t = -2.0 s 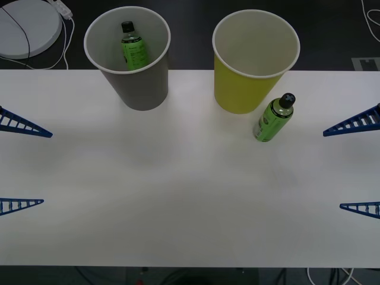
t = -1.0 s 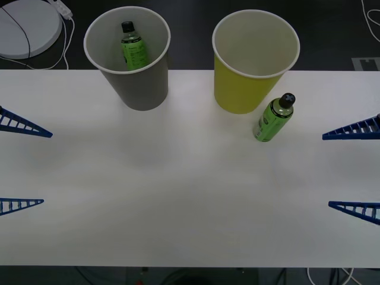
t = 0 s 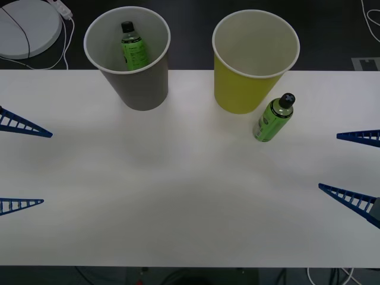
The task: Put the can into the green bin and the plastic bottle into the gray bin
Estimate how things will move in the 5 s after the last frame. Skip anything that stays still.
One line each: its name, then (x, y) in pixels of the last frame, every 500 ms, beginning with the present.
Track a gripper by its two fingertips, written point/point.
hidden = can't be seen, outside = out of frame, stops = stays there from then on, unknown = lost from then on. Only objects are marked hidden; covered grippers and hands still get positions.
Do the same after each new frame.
robot's right gripper: (323, 185)/(340, 138) (333, 178)/(359, 142) (338, 173)/(370, 147) (322, 168)/(355, 146) (311, 158)/(343, 138) (300, 147)/(331, 128) (289, 140)/(320, 122) (276, 134)/(307, 116) (263, 128)/(293, 111) (255, 121)/(285, 104) (252, 118)/(282, 102)

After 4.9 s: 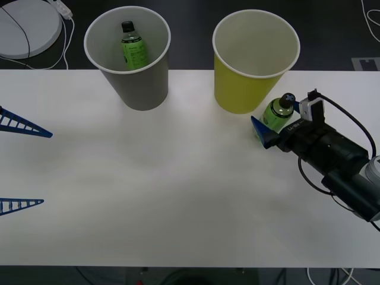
green plastic bottle with black cap: (274, 119) (274, 119) (277, 120) (281, 122) (289, 125) (300, 130) (305, 132) (300, 128) (291, 118) (281, 109) (271, 100)
robot's right gripper: (252, 119)/(282, 102) (260, 115)/(277, 105) (264, 112)/(272, 108) (269, 114)/(276, 109) (278, 117)/(285, 112) (291, 123)/(297, 116) (291, 125)/(297, 119) (286, 119)/(292, 113) (273, 104)/(280, 97) (260, 97)/(268, 89) (252, 94)/(259, 86)

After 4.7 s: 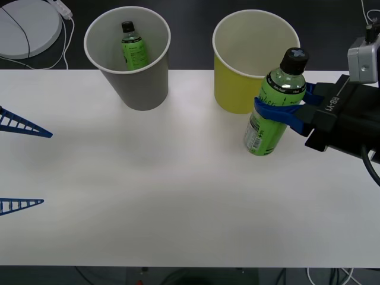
green plastic bottle with black cap: (275, 104) (268, 97) (260, 90) (251, 82) (236, 70) (219, 58) (190, 41) (172, 29) (162, 21) (147, 16) (134, 13)
robot's right gripper: (256, 96)/(264, 88) (247, 92)/(254, 83) (242, 86)/(249, 77) (228, 77)/(235, 69) (217, 63)/(224, 54) (192, 47)/(200, 39) (162, 30)/(171, 23) (147, 19)/(157, 13) (138, 11)/(148, 6) (124, 4)/(134, 0) (110, 1)/outside

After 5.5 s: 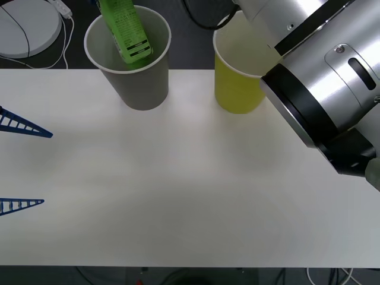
green plastic bottle with black cap: (121, 11) (117, 9) (119, 14) (141, 54) stops
green plastic bottle with black cap: (135, 54) (135, 54) (133, 56) (124, 68) stops
robot's right gripper: outside outside outside outside outside outside (99, 3)/outside (115, 15)/outside (131, 35)/(162, 2) (159, 71)/(184, 31) (193, 105)/(211, 61)

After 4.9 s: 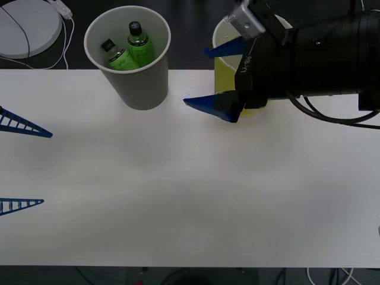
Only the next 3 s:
robot's right gripper: (188, 101)/(208, 58) (229, 126)/(239, 76) (269, 151)/(270, 95) (298, 167)/(293, 109) (322, 186)/(313, 125) (326, 195)/(316, 133) (328, 193)/(320, 131)

